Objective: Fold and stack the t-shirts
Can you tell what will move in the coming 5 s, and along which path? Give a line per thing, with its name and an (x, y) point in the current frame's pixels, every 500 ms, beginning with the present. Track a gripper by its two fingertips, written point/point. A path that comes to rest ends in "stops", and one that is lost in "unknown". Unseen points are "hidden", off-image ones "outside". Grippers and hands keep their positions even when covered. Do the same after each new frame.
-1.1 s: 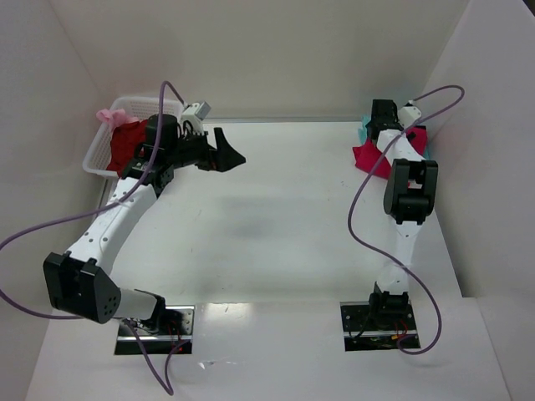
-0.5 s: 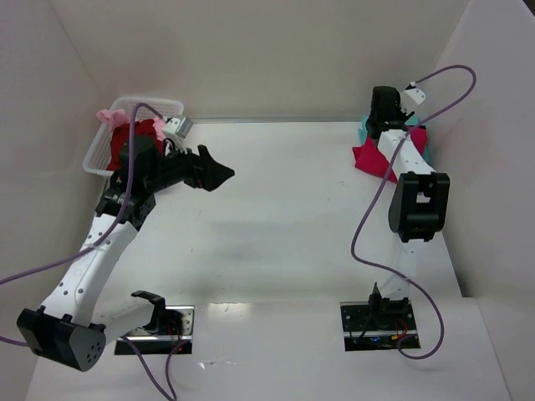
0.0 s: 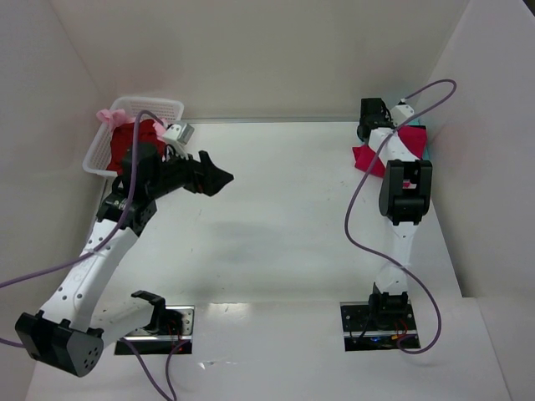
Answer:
robot's left gripper: (211, 167)/(232, 175) (217, 170)/(238, 175) (221, 169)/(242, 173) (224, 167)/(245, 170) (225, 166)/(245, 170) (226, 167)/(246, 170) (223, 163)/(243, 167) (218, 157)/(239, 164) (208, 155)/(232, 159) (201, 160)/(227, 162) (199, 180)/(225, 183)
robot's right gripper: (387, 140)/(387, 140) (388, 141)/(388, 141) (395, 136)/(396, 136) (395, 129)/(396, 130) (397, 127)/(399, 128) (397, 125)/(400, 127) (394, 111)/(405, 119) (355, 116)/(373, 124) (348, 125)/(373, 137) (358, 153)/(384, 166) (354, 177)/(381, 188)

